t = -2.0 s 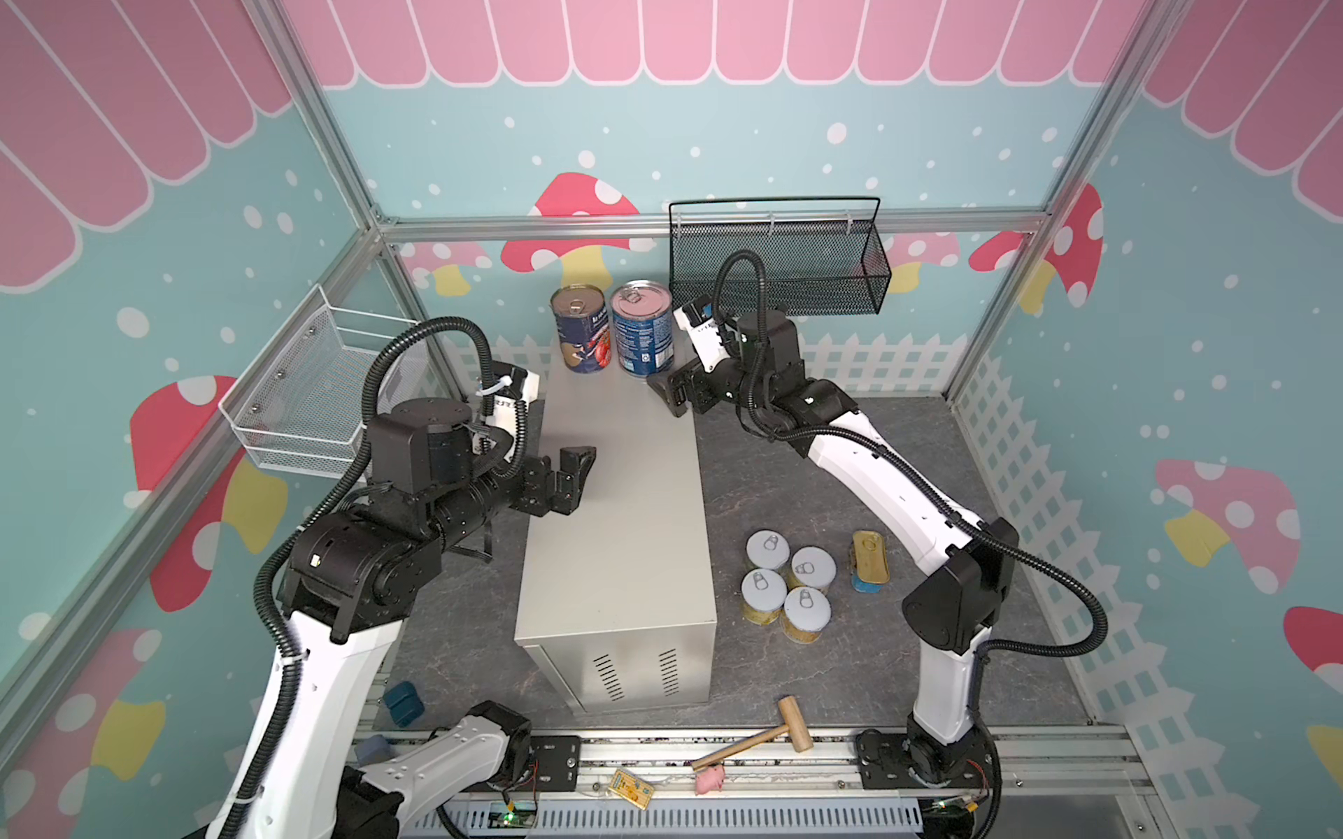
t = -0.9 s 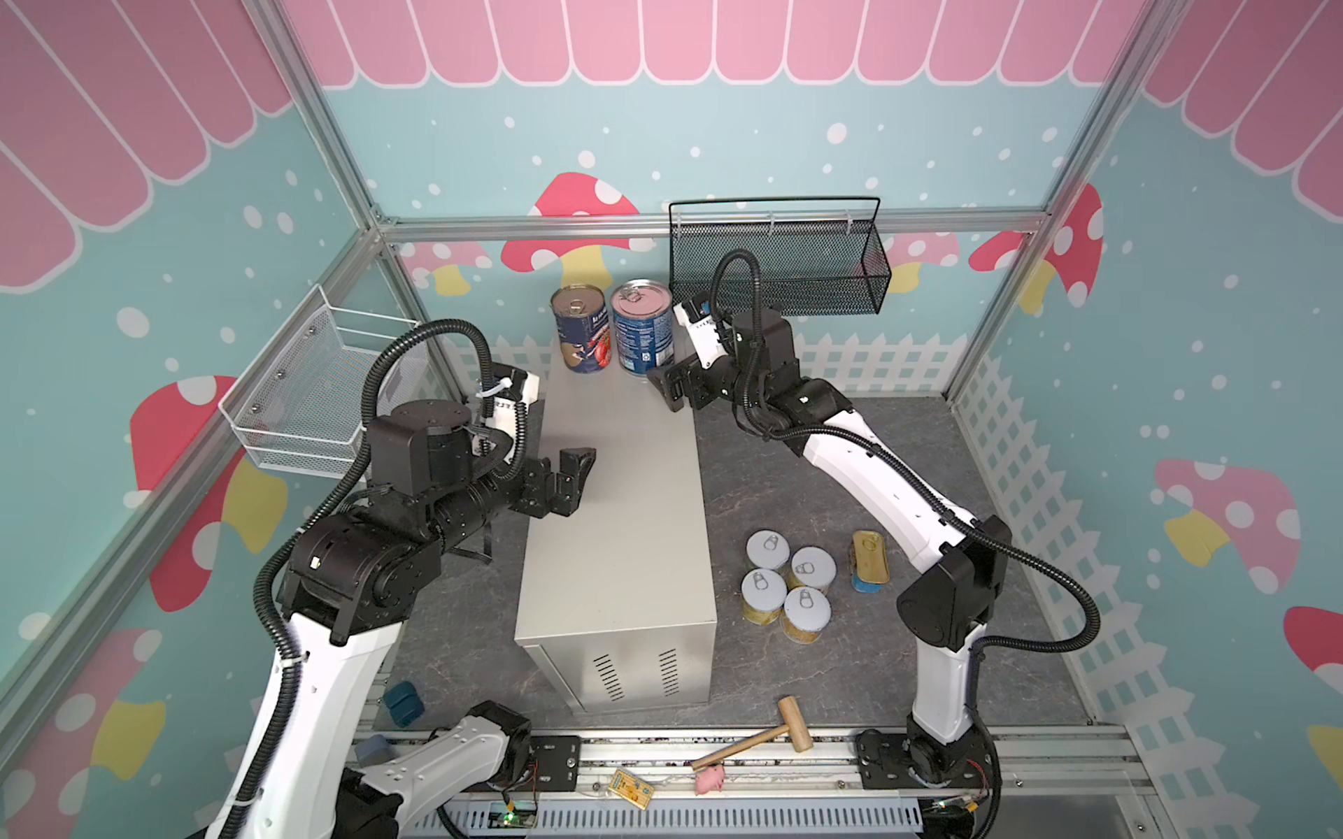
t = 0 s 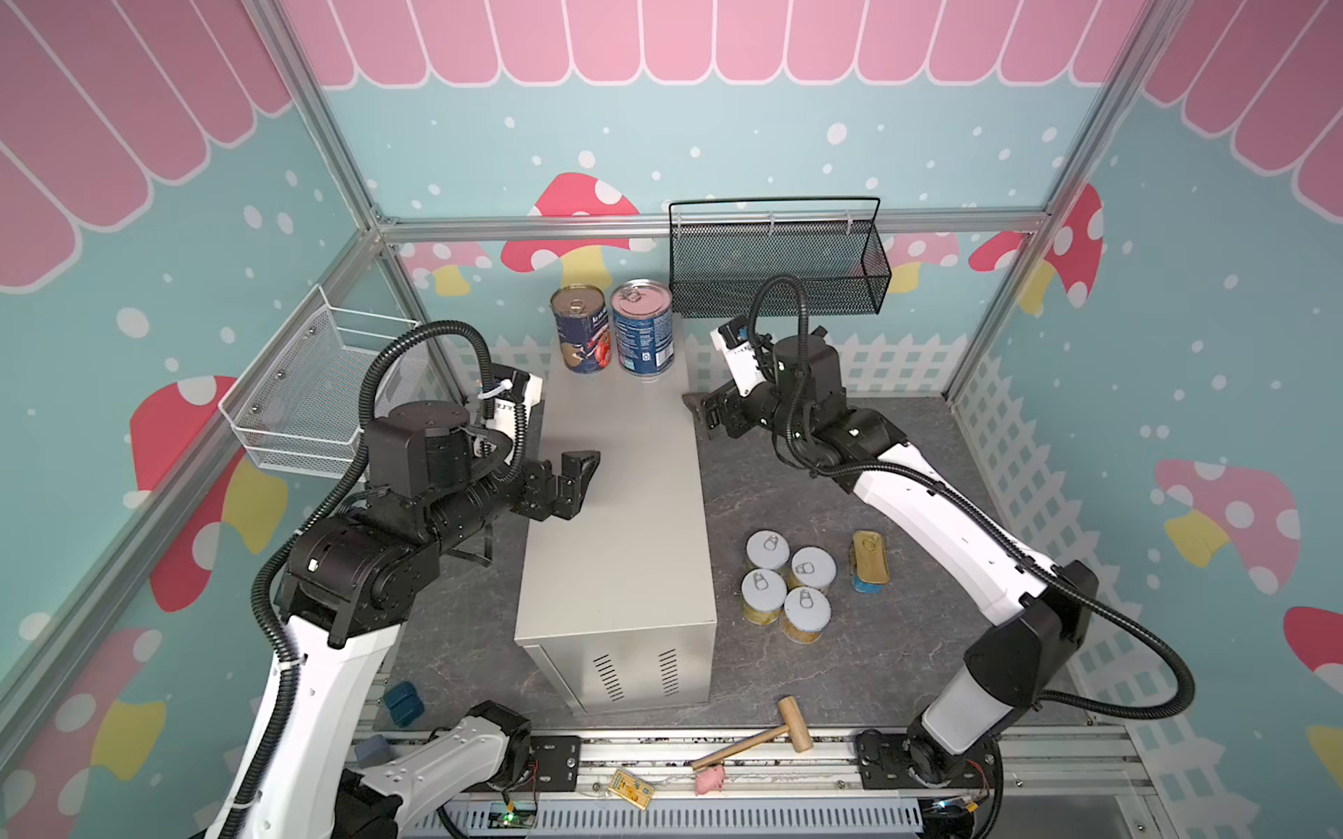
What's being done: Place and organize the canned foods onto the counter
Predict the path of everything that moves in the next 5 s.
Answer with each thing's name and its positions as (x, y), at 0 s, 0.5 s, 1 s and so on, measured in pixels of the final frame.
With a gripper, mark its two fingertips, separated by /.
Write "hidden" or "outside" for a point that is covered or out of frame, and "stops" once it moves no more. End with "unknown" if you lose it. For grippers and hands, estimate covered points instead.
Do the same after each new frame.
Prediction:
yellow-label can: (810, 573) (810, 573) (810, 573) (810, 573) (810, 573) (810, 571) (806, 563) (806, 561) (805, 543) (799, 521) (776, 490)
robot's left gripper: (528, 437)/(597, 457) (616, 464)/(670, 502) (654, 481)/(705, 528) (666, 487)/(718, 537) (667, 481)/(719, 532) (699, 503)/(744, 564) (700, 505)/(744, 569) (698, 503)/(743, 567) (700, 503)/(745, 566) (701, 496)/(745, 562) (680, 497)/(725, 563)
robot's right gripper: (686, 397)/(734, 366) (772, 485)/(824, 464) (804, 559)/(853, 547) (797, 572)/(841, 561) (794, 581)/(838, 571) (793, 577)/(832, 569) (790, 567)/(827, 559) (789, 569)/(830, 560) (792, 564)/(829, 553) (782, 529)/(817, 509) (766, 503)/(791, 471)

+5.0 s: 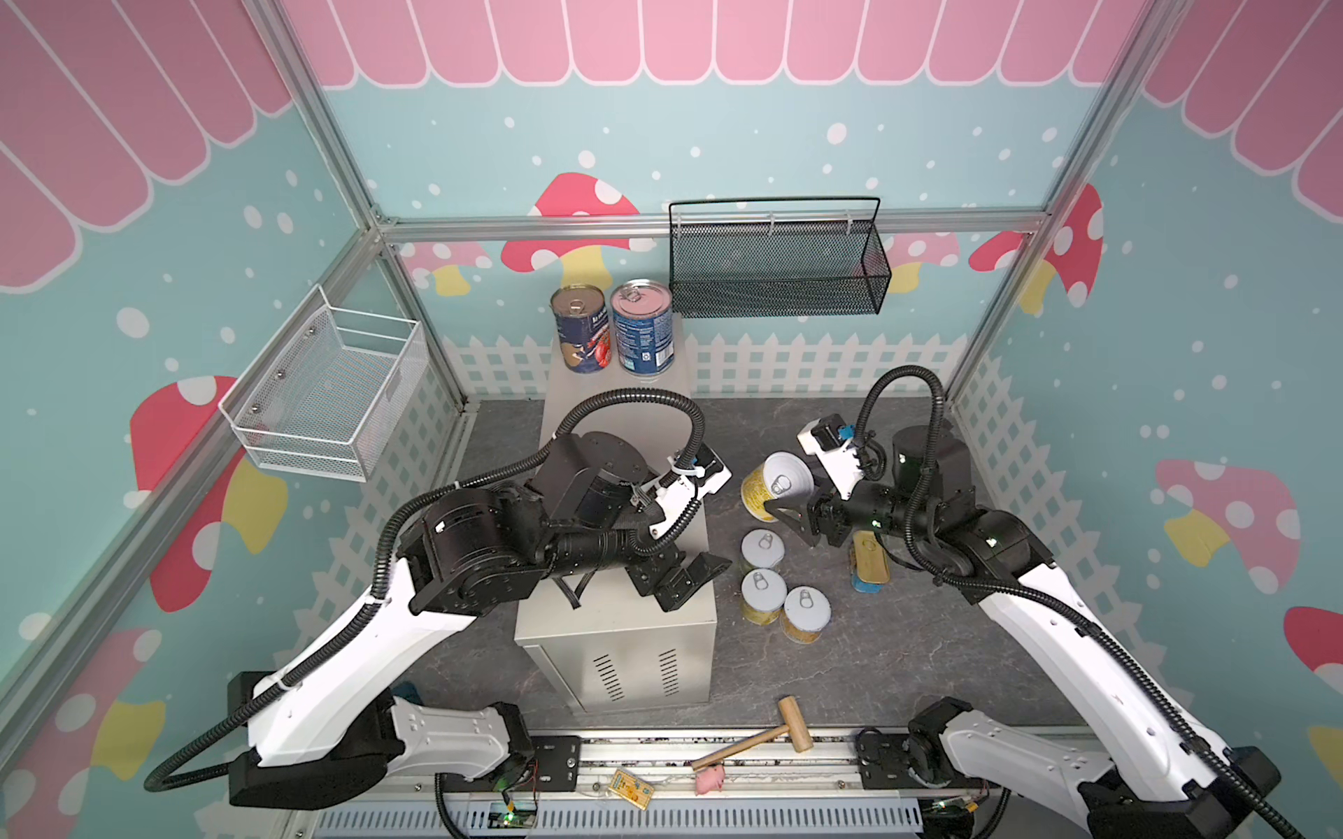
yellow-label can: (776, 489) (765, 507) (763, 518) (768, 524) (770, 524) (723, 511) (674, 503) (632, 511) (627, 504) (621, 490) (592, 439)
robot's left gripper: (681, 497)/(725, 563) (696, 505)/(735, 576) (720, 508)/(756, 582) (736, 507)/(770, 578) (741, 512)/(767, 567) (704, 511)/(732, 565) (648, 499)/(684, 543) (612, 504)/(657, 547) (606, 499)/(656, 542) (602, 480)/(648, 512) (568, 435)/(616, 454)
robot's right gripper: (766, 503)/(793, 472) (763, 531)/(771, 488) (768, 542)/(765, 493) (772, 545)/(765, 493) (775, 548)/(767, 494) (775, 542)/(765, 469) (754, 535)/(742, 470) (707, 531)/(701, 468) (700, 522)/(702, 461) (703, 507)/(718, 452) (709, 475)/(744, 431)

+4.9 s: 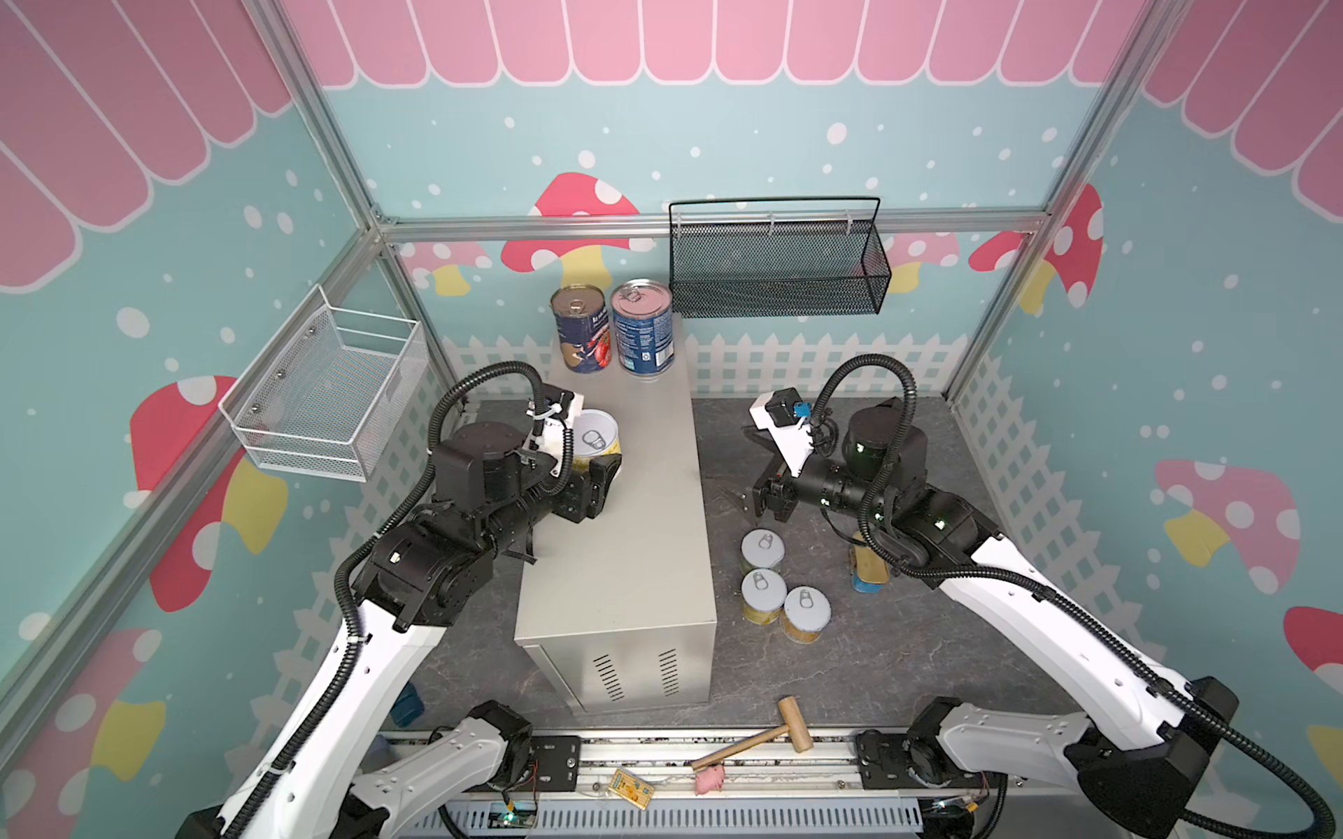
yellow-label can: (592, 443) (593, 414) (587, 396) (579, 390) (579, 390) (579, 390) (580, 390) (581, 389) (579, 384) stops
robot's left gripper: (569, 439)/(618, 458) (571, 411)/(616, 430) (563, 389)/(608, 404) (549, 395)/(607, 413) (539, 400)/(591, 418) (554, 392)/(600, 420) (561, 389)/(598, 417) (565, 390)/(597, 415) (563, 384)/(596, 407) stops
robot's right gripper: (708, 479)/(741, 434) (695, 452)/(734, 408) (691, 455)/(730, 409) (688, 459)/(726, 411) (679, 444)/(717, 396) (669, 443)/(707, 395) (667, 446)/(706, 397) (662, 447)/(701, 399) stops

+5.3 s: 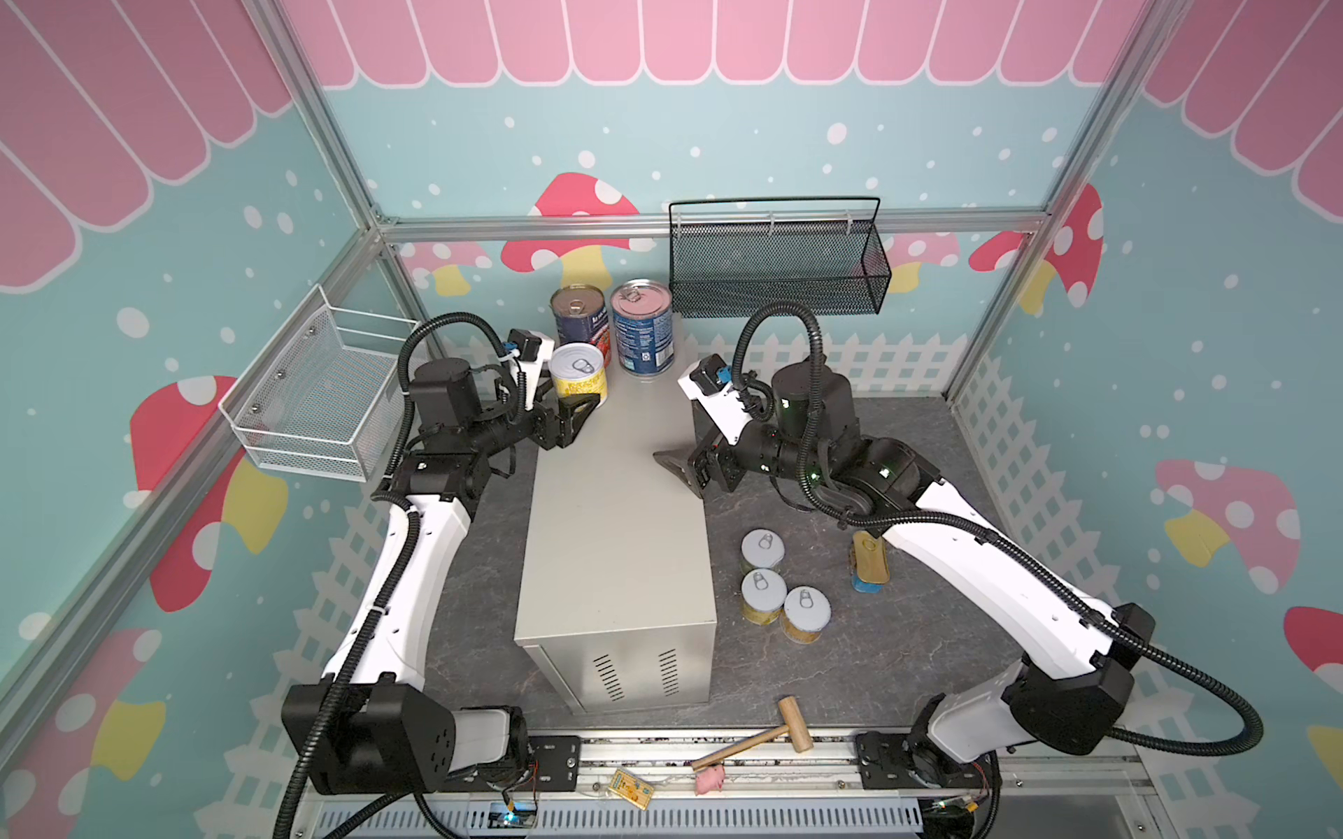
robot's left gripper: (563, 377)/(598, 399) (565, 377)/(601, 400) (553, 377)/(602, 406) (491, 397)/(555, 401) (478, 397)/(542, 396) (480, 394)/(541, 393) (485, 381)/(545, 383) (492, 380)/(550, 384) (494, 380)/(552, 383) (489, 381)/(547, 382) (458, 403)/(521, 391)
robot's right gripper: (656, 456)/(695, 407) (657, 457)/(695, 408) (657, 456)/(696, 407) (662, 439)/(708, 392) (660, 441)/(706, 397) (664, 440)/(711, 398) (662, 443)/(709, 400) (683, 424)/(737, 387) (684, 422)/(739, 386) (683, 424)/(737, 387) (687, 439)/(741, 404)

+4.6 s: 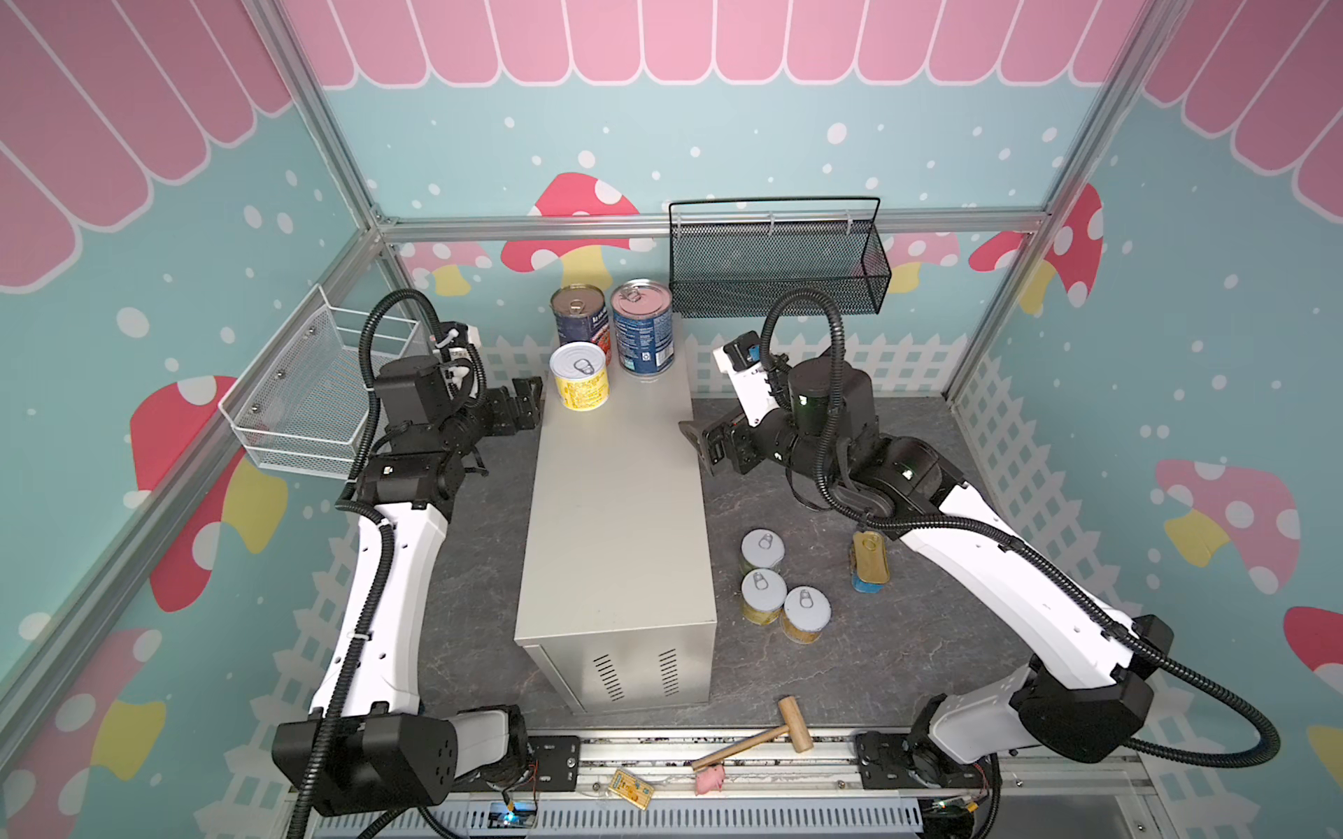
green-label can: (762, 558) (762, 558) (762, 558) (762, 558) (762, 558) (762, 558) (762, 558) (763, 555) (770, 535) (768, 482) (735, 442)
robot's left gripper: (478, 384)/(538, 381) (456, 411)/(522, 400) (505, 443)/(571, 453) (561, 467)/(618, 493) (577, 473)/(631, 508) (665, 489)/(708, 549) (706, 491)/(750, 555) (705, 491)/(750, 555) (702, 488)/(748, 551) (653, 465)/(706, 529) (562, 447)/(631, 501)
robot's right gripper: (682, 425)/(736, 388) (700, 449)/(755, 417) (764, 471)/(824, 454) (769, 557)/(822, 544) (745, 562)/(794, 553) (738, 551)/(786, 545) (740, 552)/(783, 545) (743, 550)/(780, 542) (749, 530)/(787, 518) (745, 481)/(781, 456) (725, 437)/(754, 399)

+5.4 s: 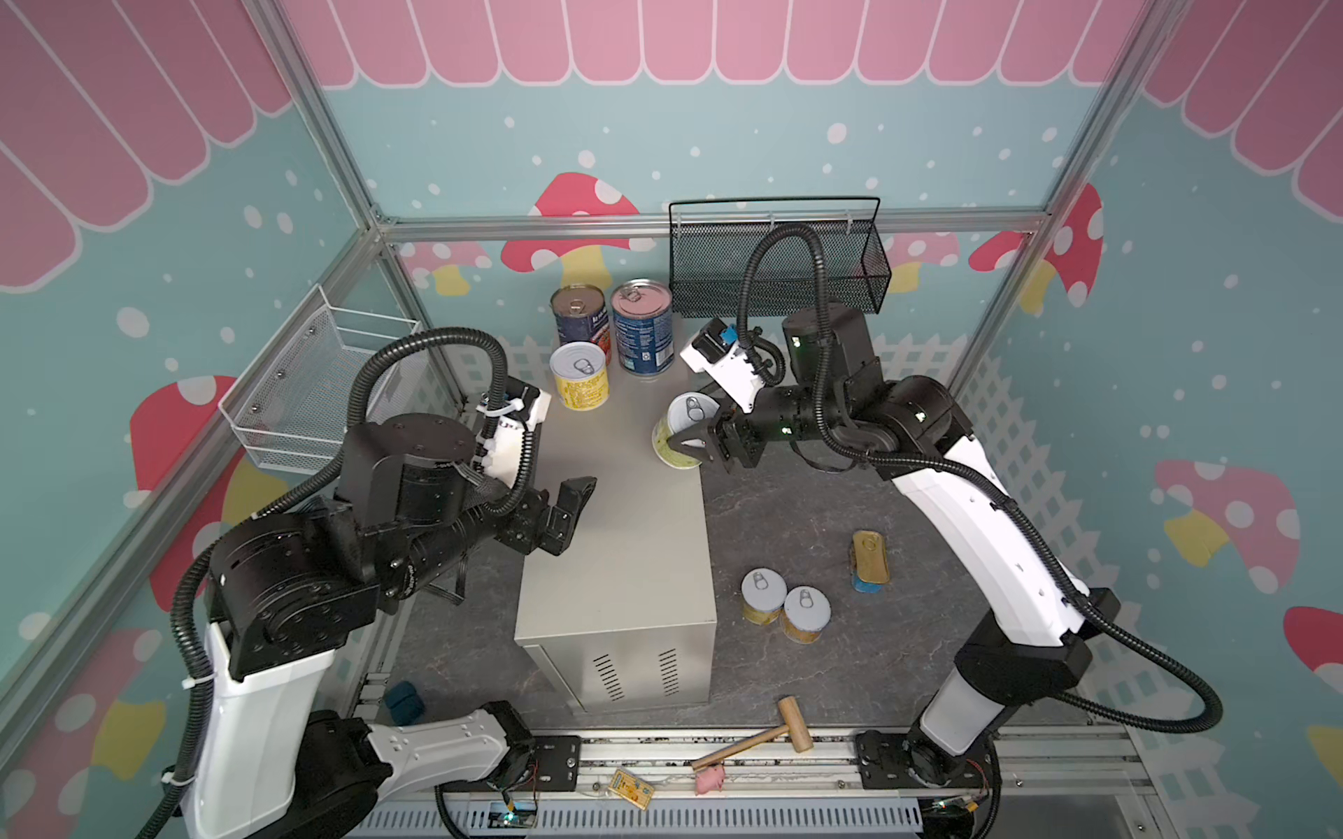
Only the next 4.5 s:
green-label can: (686, 430) (659, 434) (646, 430) (647, 432) (648, 432) (651, 426) (650, 405) (648, 389) (648, 379) (642, 375)
robot's left gripper: (516, 446)/(592, 483) (517, 451)/(590, 469) (522, 475)/(591, 497) (553, 494)/(612, 527) (555, 505)/(612, 543) stops
robot's right gripper: (672, 440)/(697, 400) (641, 443)/(668, 403) (624, 435)/(653, 398) (624, 451)/(656, 410) (642, 457)/(675, 417) (641, 459)/(672, 426) (639, 434)/(673, 406) (640, 411)/(675, 387) stops

